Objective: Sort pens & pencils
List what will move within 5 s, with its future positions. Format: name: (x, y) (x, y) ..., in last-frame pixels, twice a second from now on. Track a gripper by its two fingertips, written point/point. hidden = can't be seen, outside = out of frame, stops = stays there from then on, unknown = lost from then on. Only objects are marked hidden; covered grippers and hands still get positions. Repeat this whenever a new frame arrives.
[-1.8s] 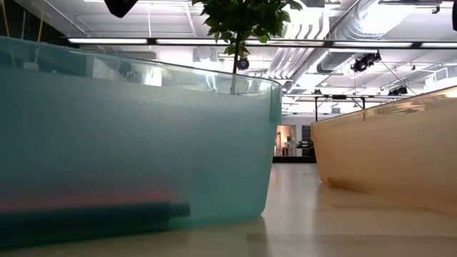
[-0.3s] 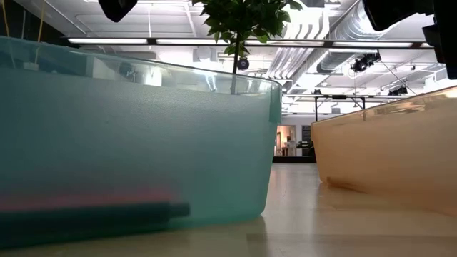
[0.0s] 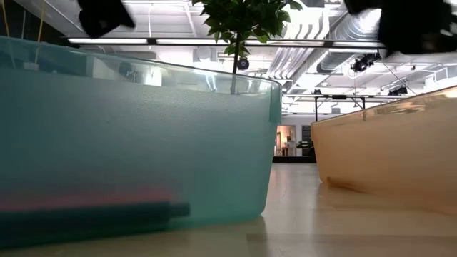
robot's left gripper: (142, 14)/(142, 14) (152, 59)/(152, 59) (165, 96)/(165, 96) (168, 111)/(168, 111) (155, 117)/(155, 117) (159, 121)/(159, 121) (149, 131)/(149, 131) (150, 134)/(150, 134) (148, 140)/(158, 140) (149, 148)/(156, 148) (146, 157)/(153, 157)
robot's right gripper: (382, 50)/(388, 65) outside outside outside outside outside outside outside outside/(375, 2) stops

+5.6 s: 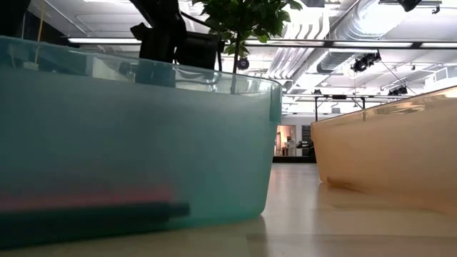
robot's left gripper: (141, 143)/(147, 144) (143, 144)/(148, 145) (140, 148)/(145, 149) (136, 154)/(142, 155) (139, 155)/(145, 155) (139, 155)/(145, 155) (140, 155)/(145, 155) (138, 160)/(143, 160) (138, 161)/(144, 161) (141, 161)/(142, 161) (146, 150)/(147, 150)

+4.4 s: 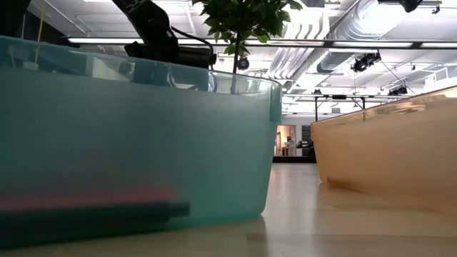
robot's left gripper: (139, 161)/(143, 161) (146, 153)/(146, 153) (141, 132)/(142, 132) (137, 87)/(138, 87) (160, 31)/(160, 30) outside outside outside outside outside outside
robot's right gripper: outside/(375, 1) outside/(375, 1) outside outside outside outside outside outside outside outside outside

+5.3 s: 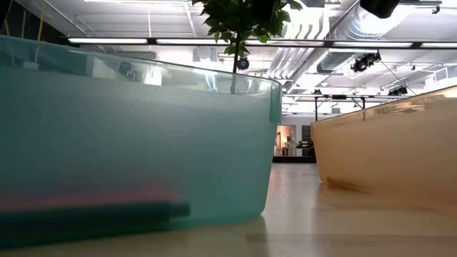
robot's left gripper: outside outside outside outside outside outside outside outside (226, 16)/(231, 6) (198, 35)/(201, 28) (183, 42)/(184, 37)
robot's right gripper: outside outside outside outside outside outside outside outside outside (426, 0)/(426, 0) (441, 30)/(441, 33)

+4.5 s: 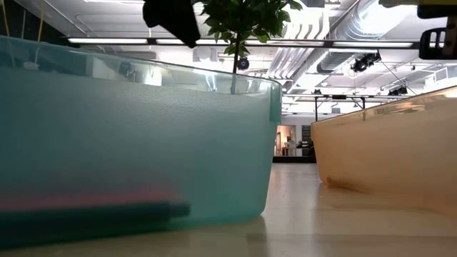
robot's left gripper: (198, 35)/(201, 28) (183, 42)/(184, 37) (181, 43)/(181, 38) (150, 69)/(149, 67) (140, 34)/(142, 28) (142, 72)/(146, 65) (143, 106)/(150, 101) (157, 121)/(166, 118) (163, 130)/(173, 128) (160, 132)/(170, 131) (155, 145)/(166, 145)
robot's right gripper: (426, 0)/(426, 0) (441, 30)/(441, 33) (440, 16)/(440, 39) outside outside/(350, 1) (361, 8)/(360, 19) (356, 15)/(356, 25) (355, 17)/(354, 28) (358, 20)/(356, 30) (359, 18)/(358, 29) (360, 17)/(358, 28)

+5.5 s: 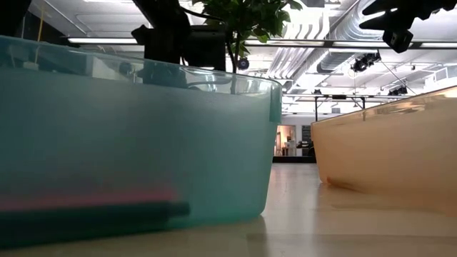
robot's left gripper: (156, 153)/(167, 153) (152, 153)/(162, 153) (152, 153)/(162, 153) (141, 158)/(150, 159) (140, 157)/(149, 158) (145, 158)/(154, 159) (150, 158)/(150, 158) (150, 158)/(150, 158) (150, 158)/(154, 158) (150, 160)/(153, 160) (148, 161)/(151, 161)

